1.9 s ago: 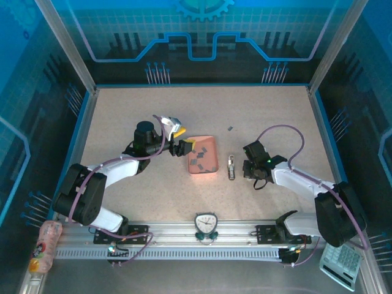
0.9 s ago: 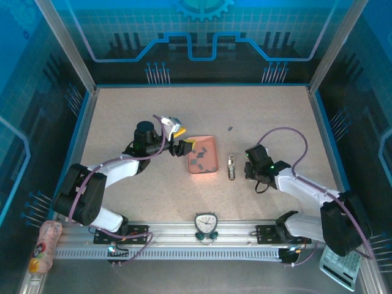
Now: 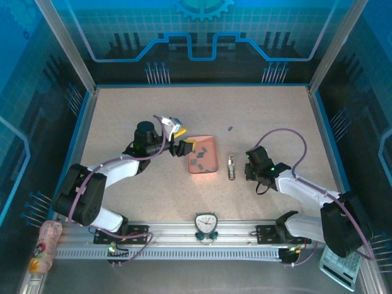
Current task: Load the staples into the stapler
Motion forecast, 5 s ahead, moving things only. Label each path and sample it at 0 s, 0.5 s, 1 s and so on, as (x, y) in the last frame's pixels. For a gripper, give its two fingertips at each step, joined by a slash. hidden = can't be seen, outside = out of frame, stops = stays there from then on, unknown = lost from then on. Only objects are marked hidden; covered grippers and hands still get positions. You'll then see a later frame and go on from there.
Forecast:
robot's left gripper: (186, 131)/(195, 142) (186, 131)/(195, 143) (186, 131)/(195, 143) (186, 131)/(195, 143) (182, 131)/(193, 140) (161, 132)/(174, 132) (157, 133)/(170, 132) stops
robot's right gripper: (251, 170)/(254, 170) (251, 171)/(254, 171) (251, 172)/(254, 172) (250, 171)/(256, 171) (232, 157)/(238, 156) (191, 156)/(198, 155) (196, 165)/(203, 162) (196, 168)/(204, 166) (200, 167)/(203, 166) (201, 161)/(203, 161) (204, 160)/(206, 159)

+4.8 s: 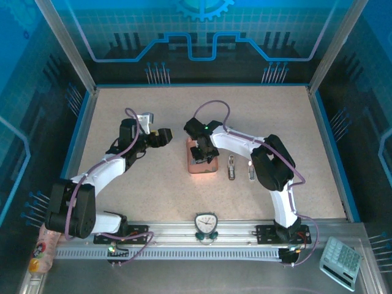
robot's left gripper: (156, 133)/(170, 132) (160, 133)/(173, 133) (167, 133)/(179, 134) stops
robot's right gripper: (201, 161)/(203, 160) (221, 169)/(224, 168) (244, 201)/(247, 201) (241, 198)/(247, 198) (242, 198)/(248, 198) (243, 198)/(249, 198) (242, 200)/(248, 200) (240, 201)/(246, 200) (242, 202)/(247, 202) (242, 201)/(246, 201) (231, 172)/(234, 172)

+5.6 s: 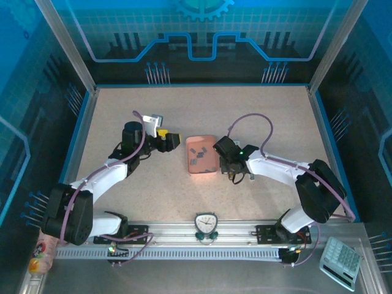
robot's right gripper: (229, 166)/(232, 166) (230, 168)/(233, 168) (232, 169)/(235, 169) (236, 169)/(239, 169) (232, 167)/(235, 166) stops

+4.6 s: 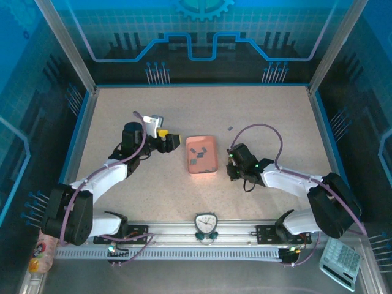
robot's left gripper: (167, 133)/(180, 137) (167, 133)/(180, 137) (167, 132)/(180, 136) (167, 132)/(180, 136) (167, 132)/(180, 136) (167, 132)/(180, 136) (167, 132)/(180, 136) (177, 133)/(189, 139) (212, 143)/(222, 148) (228, 150)/(237, 154) (230, 160)/(238, 163)
robot's right gripper: (231, 169)/(234, 168) (231, 169)/(234, 168) (231, 169)/(234, 168) (232, 169)/(235, 168) (233, 170)/(235, 170) (233, 171)/(236, 170) (232, 174)/(237, 173) (235, 170)/(240, 170) (238, 187)/(242, 188) stops

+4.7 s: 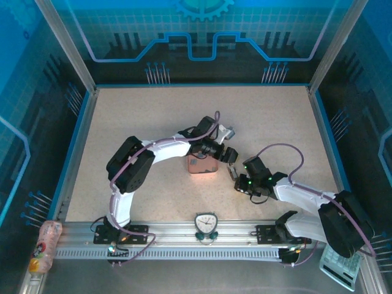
robot's left gripper: (228, 156)/(237, 160) (234, 162)/(241, 165) (233, 165)/(240, 168) (221, 149)/(228, 152) (219, 150)/(227, 152) (222, 147)/(229, 149) (244, 146)/(252, 150) (253, 154)/(259, 157) (254, 164)/(258, 166) (249, 162)/(254, 164) (243, 152)/(249, 153)
robot's right gripper: (237, 186)/(240, 187) (238, 186)/(240, 187) (239, 179)/(243, 180) (238, 168)/(243, 169) (236, 173)/(239, 174) (237, 168)/(242, 168) (255, 179)/(259, 181) (253, 185)/(257, 187) (255, 185)/(258, 187) (258, 177)/(263, 180) (254, 174)/(257, 176)

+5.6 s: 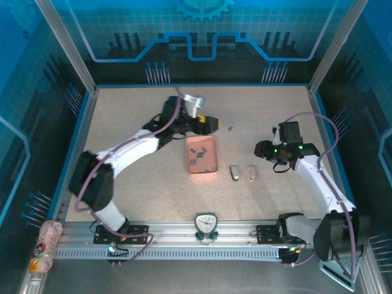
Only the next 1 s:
robot's left gripper: (206, 121)/(219, 124) (131, 135)/(154, 136) (120, 145)/(141, 142)
robot's right gripper: (258, 151)/(269, 155) (262, 143)/(282, 146) (255, 139)/(275, 138)

